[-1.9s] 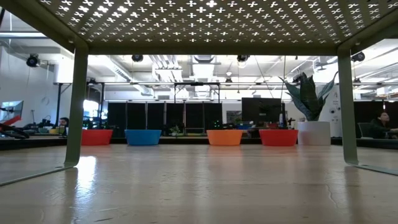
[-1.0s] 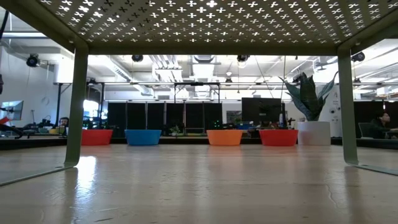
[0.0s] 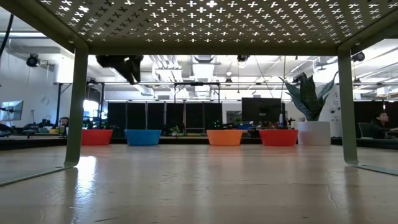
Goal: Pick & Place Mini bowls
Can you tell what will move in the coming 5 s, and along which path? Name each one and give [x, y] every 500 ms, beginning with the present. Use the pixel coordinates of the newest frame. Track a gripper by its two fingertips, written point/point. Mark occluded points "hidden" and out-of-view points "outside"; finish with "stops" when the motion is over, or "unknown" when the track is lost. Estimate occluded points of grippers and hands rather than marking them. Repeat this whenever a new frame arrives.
blue mini bowl: [142, 138] [142, 138] [142, 138] [142, 138] [142, 136] [134, 134] [146, 114] [176, 94] [187, 118] [195, 132] [198, 137]
left gripper: [132, 85]/[139, 83] [133, 101]/[138, 99] [128, 114]/[132, 112] [127, 128]/[131, 126] [134, 136]/[135, 133] [134, 138]/[133, 134] [149, 114]/[148, 111] [178, 92]/[178, 88] [191, 116]/[191, 113] [198, 132]/[198, 128] [201, 135]/[202, 131]

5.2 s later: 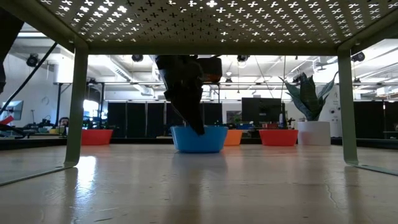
blue mini bowl: [199, 139] [199, 139] [199, 139] [199, 139] [199, 139] [199, 139] [199, 139] [199, 139] [198, 139] [196, 139] [198, 129]
left gripper: [201, 135]/[203, 131] [208, 111]/[210, 108] [213, 91]/[216, 89] outside outside outside outside outside outside outside outside
right gripper: outside outside outside outside outside [259, 80]/[263, 85] [236, 109]/[240, 114] [220, 127]/[226, 131] [216, 130]/[222, 132] [211, 133]/[218, 134] [213, 125]/[219, 126]

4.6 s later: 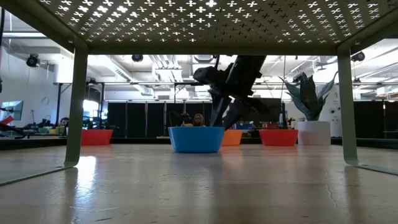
blue mini bowl: [196, 139] [199, 126] [201, 113] [207, 87] [234, 45] [275, 12] hidden hidden hidden hidden hidden
right gripper: [210, 133]/[218, 134] [214, 123]/[219, 124] [217, 112]/[221, 114] [224, 90]/[227, 93] [250, 49]/[253, 51] [291, 15]/[294, 17] outside outside outside outside outside

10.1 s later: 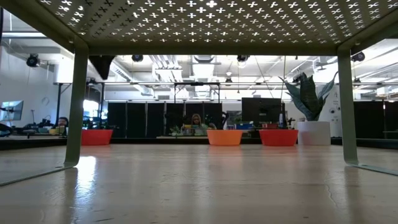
red mini bowl: [95, 137] [95, 137] [95, 137] [94, 137] [105, 122] [132, 97] [158, 77] [178, 34] [188, 14] hidden hidden
left gripper: [106, 80]/[103, 78] [110, 101]/[104, 101] [112, 126]/[104, 125] [109, 139]/[106, 136] [119, 123]/[116, 121] [143, 97]/[141, 95] [168, 75]/[166, 73] [190, 33]/[188, 31] [201, 12]/[198, 10] outside outside

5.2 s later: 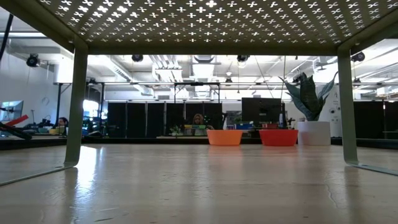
right gripper: outside outside outside outside outside outside [285, 90]/[288, 91] [284, 103]/[287, 105] [283, 112]/[286, 113] stops

